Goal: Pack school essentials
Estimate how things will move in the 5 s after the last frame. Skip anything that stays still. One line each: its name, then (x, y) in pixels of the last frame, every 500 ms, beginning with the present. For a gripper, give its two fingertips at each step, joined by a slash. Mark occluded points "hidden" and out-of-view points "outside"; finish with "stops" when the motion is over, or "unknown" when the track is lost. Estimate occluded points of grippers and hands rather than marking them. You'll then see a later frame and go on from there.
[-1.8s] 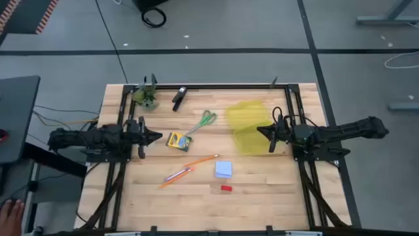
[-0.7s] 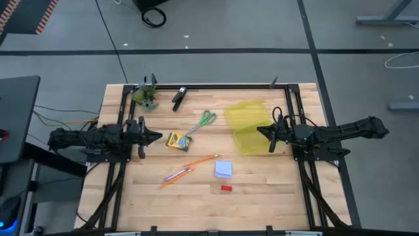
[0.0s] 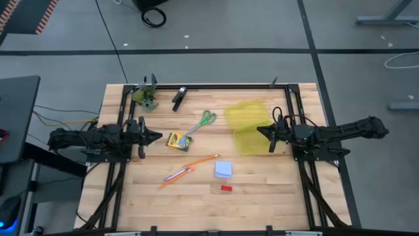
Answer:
robot's right gripper: (257, 128)/(257, 127) (257, 128)/(257, 127) (257, 128)/(257, 127) (256, 129)/(257, 128) (255, 136)/(255, 136) (253, 141)/(253, 140) (247, 144)/(247, 144) (231, 153)/(231, 152) (220, 158)/(221, 153) (213, 158)/(213, 153) (206, 160)/(206, 156)

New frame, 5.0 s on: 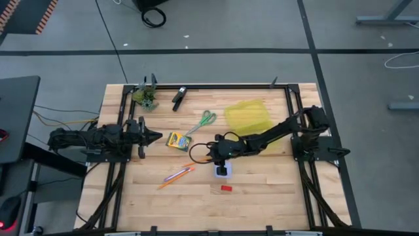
orange pencil: (202, 161) (202, 161) (202, 161) (202, 161) (205, 159) (208, 158) (213, 156) (224, 151) (236, 147) (245, 143) (250, 140)
robot's right gripper: (206, 160)/(206, 156) (202, 161)/(202, 156) (199, 164)/(198, 159) (198, 162)/(198, 160) (199, 162)/(199, 161) (201, 159)/(201, 158) (206, 156)/(206, 155) (219, 153)/(219, 152) (235, 148)/(235, 146) (242, 144)/(242, 143) (249, 141)/(249, 140)

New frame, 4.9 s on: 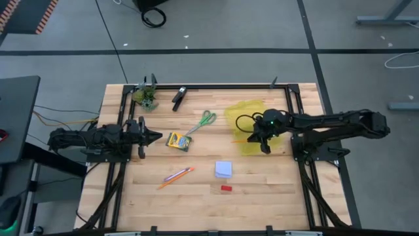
orange pencil: (249, 140) (252, 137) stops
robot's right gripper: (247, 141)/(247, 140) (252, 137)/(252, 136) (254, 134)/(254, 133) (254, 137)/(254, 136) (253, 136)/(253, 135) (251, 136)/(251, 135) (251, 137)/(251, 133) (248, 132)/(248, 128) (240, 130)/(240, 125) (234, 138)/(234, 134) (227, 147)/(228, 143)

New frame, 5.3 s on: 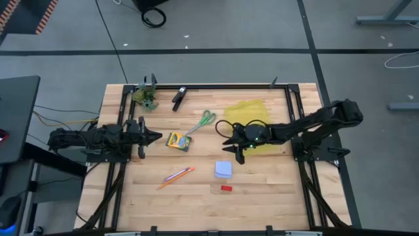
orange pencil: (177, 178) (177, 178) (177, 178) (177, 178) (177, 180) (177, 181) (177, 182) (175, 177) (177, 176) (183, 169) (196, 161)
robot's right gripper: (222, 150)/(222, 145) (204, 164)/(203, 157) (187, 176)/(186, 169) (184, 180)/(182, 173) (185, 179)/(183, 172) (187, 178)/(185, 171) (189, 176)/(188, 173) (189, 175)/(189, 173) (191, 172)/(190, 171) (194, 167)/(194, 165) (205, 160)/(204, 158)

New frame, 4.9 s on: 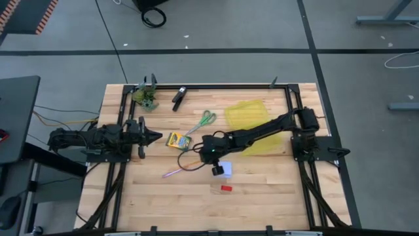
orange pencil: (193, 163) (209, 150) (227, 142) (242, 138) (252, 137) (257, 136) (256, 136) (255, 136) (256, 136) (257, 141) (258, 141)
robot's right gripper: (202, 162)/(202, 160) (219, 150)/(219, 149) (239, 140)/(239, 138) (253, 138)/(253, 136) (264, 136)/(263, 135) (275, 136)/(274, 135) (272, 139)/(272, 138) (272, 139)/(271, 136) (267, 141)/(266, 136) (269, 137)/(267, 133) (266, 133)/(265, 129)

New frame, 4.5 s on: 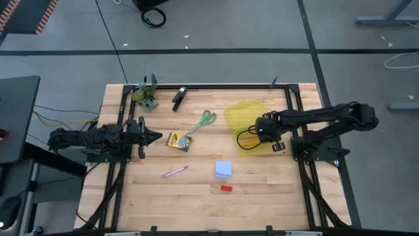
robot's right gripper: (269, 137)/(267, 133) (266, 133)/(265, 129) (262, 131)/(262, 127) (242, 127)/(244, 123) (236, 131)/(237, 127) (234, 136)/(235, 132) (222, 153)/(223, 149) (215, 160)/(215, 156) (201, 165)/(201, 160) (195, 168)/(195, 164) (192, 170)/(191, 165)

